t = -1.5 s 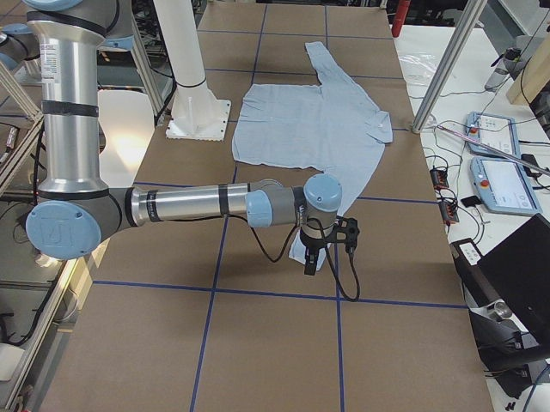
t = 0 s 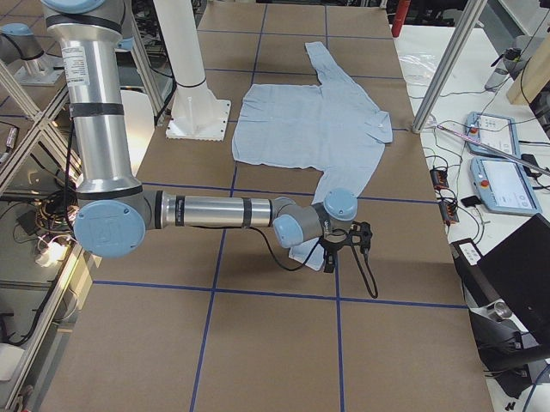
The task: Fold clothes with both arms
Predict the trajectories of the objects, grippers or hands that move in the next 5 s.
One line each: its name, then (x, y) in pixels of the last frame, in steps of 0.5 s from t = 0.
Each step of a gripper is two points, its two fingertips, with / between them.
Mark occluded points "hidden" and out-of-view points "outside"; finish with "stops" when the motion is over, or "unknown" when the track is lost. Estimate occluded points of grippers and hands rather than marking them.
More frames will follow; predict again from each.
light blue shirt: (316, 139) (316, 139) (316, 139) (316, 139) (316, 139) (316, 138) (316, 137) (315, 135) (315, 131) (314, 127) (313, 124)
robot's right gripper: (327, 244)/(326, 268) (324, 250)/(323, 274) (321, 249)/(321, 272) (319, 248)/(319, 270) (317, 254)/(316, 271) (316, 263)/(316, 265) (321, 250)/(321, 250) (328, 204)/(328, 204) (339, 142)/(339, 142) (343, 100)/(343, 100) (339, 90)/(339, 90)

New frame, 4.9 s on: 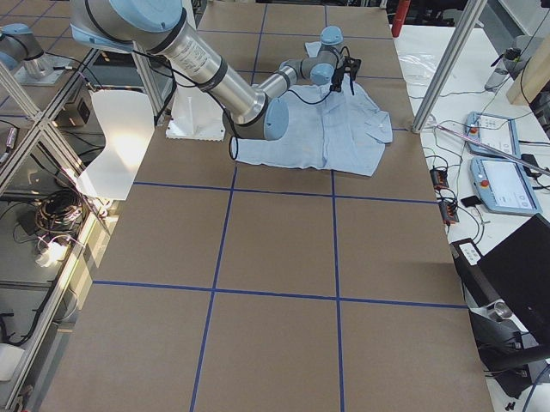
robot's left gripper: outside outside outside (324, 8)/(321, 15) (321, 27)/(321, 34) (311, 39)/(312, 44) (306, 39)/(307, 44) (305, 43)/(306, 47) (305, 44)/(306, 45) (313, 44)/(313, 44) (335, 53)/(335, 53)
robot's right gripper: (339, 91)/(339, 91) (337, 86)/(336, 88) (337, 74)/(331, 87) (338, 80)/(329, 95) (343, 104)/(334, 120) (345, 116)/(337, 132) (346, 120)/(337, 136) (347, 122)/(338, 138) (345, 121)/(336, 137) (345, 127)/(336, 143) (347, 143)/(340, 160)

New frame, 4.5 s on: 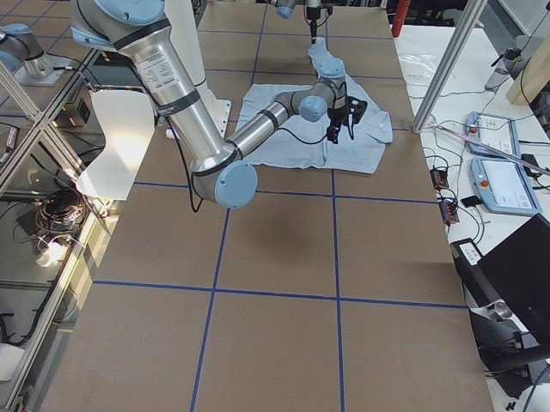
robot's left gripper: (313, 44)/(313, 44) (335, 52)/(335, 53) (337, 87)/(337, 87) (327, 120)/(327, 120) (320, 128)/(321, 128) (313, 114)/(320, 117) (312, 80)/(314, 84) (318, 69)/(319, 73) stops
robot's right gripper: (345, 127)/(336, 143) (347, 143)/(340, 160) (351, 164)/(345, 182) (342, 180)/(337, 198) (338, 180)/(332, 199) (325, 165)/(318, 183) (292, 138)/(281, 155) (257, 136)/(242, 148) (248, 147)/(235, 158) (248, 154)/(234, 164) (246, 156)/(236, 164)

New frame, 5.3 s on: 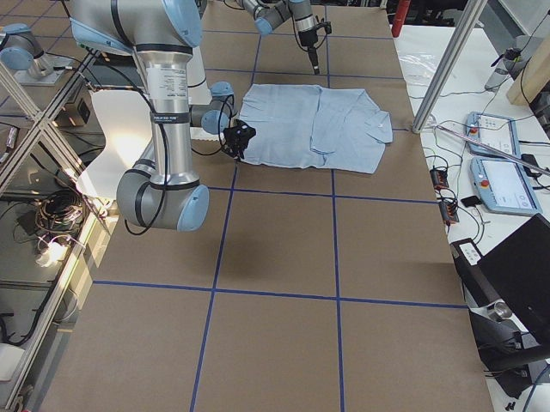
robot's left gripper: (317, 70)/(318, 75) (313, 68)/(314, 73) (282, 66)/(284, 71) (254, 74)/(257, 79) (247, 81)/(249, 87) (250, 82)/(252, 88) (254, 83)/(255, 88) (255, 86)/(256, 90) (255, 86)/(255, 86) (248, 76)/(248, 76) (246, 61)/(246, 61)
robot's right gripper: (244, 158)/(238, 162) (239, 155)/(239, 155) (237, 151)/(237, 151) (236, 150)/(236, 150) (237, 149)/(237, 149) (237, 149)/(237, 149) (238, 149)/(237, 149) (238, 149)/(238, 149) (237, 150)/(237, 150) (232, 149)/(232, 149) (236, 141)/(236, 141)

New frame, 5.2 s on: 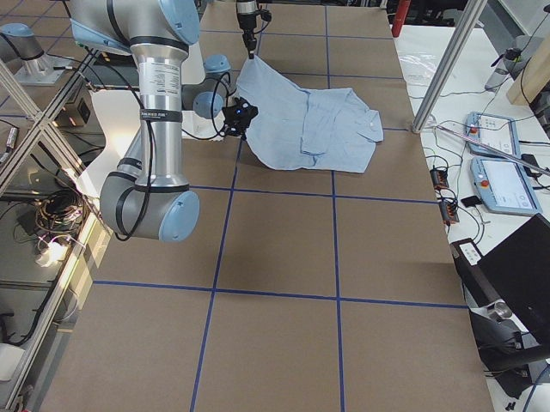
light blue shirt: (306, 124) (319, 126) (328, 127) (332, 128) (335, 129) stops
robot's left gripper: (254, 60)/(254, 60) (291, 67)/(291, 67) (318, 70)/(318, 70) (338, 84)/(338, 84) (344, 89)/(344, 89) (350, 85)/(350, 85) (351, 85)/(351, 85) (352, 82)/(355, 84) (357, 73)/(361, 75) (361, 67)/(365, 69) (362, 64)/(366, 66)
robot's right gripper: (246, 139)/(246, 139) (279, 136)/(279, 137) (312, 147)/(312, 147) (338, 161)/(338, 161) (352, 166)/(352, 166) (357, 164)/(357, 164) (358, 168)/(358, 168) (363, 156)/(353, 165) (339, 152)/(325, 165) (312, 157)/(297, 169) (306, 160)/(296, 169)

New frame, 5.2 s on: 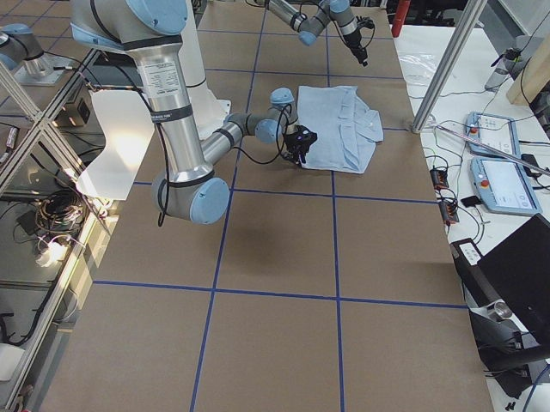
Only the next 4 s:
light blue shirt: (337, 130) (335, 129) (294, 141) (273, 147) (271, 147) (271, 147) (275, 144) (283, 138) (291, 132)
robot's left gripper: (362, 64)/(365, 66) (361, 64)/(364, 66) (349, 64)/(352, 66) (313, 70)/(315, 72) (280, 82)/(286, 87) (273, 96)/(278, 102) (276, 101)/(280, 106) (285, 102)/(285, 102) (315, 93)/(315, 93)
robot's right gripper: (305, 162)/(299, 167) (297, 158)/(297, 158) (233, 146)/(233, 147) (203, 141)/(197, 145) (246, 129)/(230, 138) (296, 124)/(281, 136) (310, 128)/(296, 141) stops

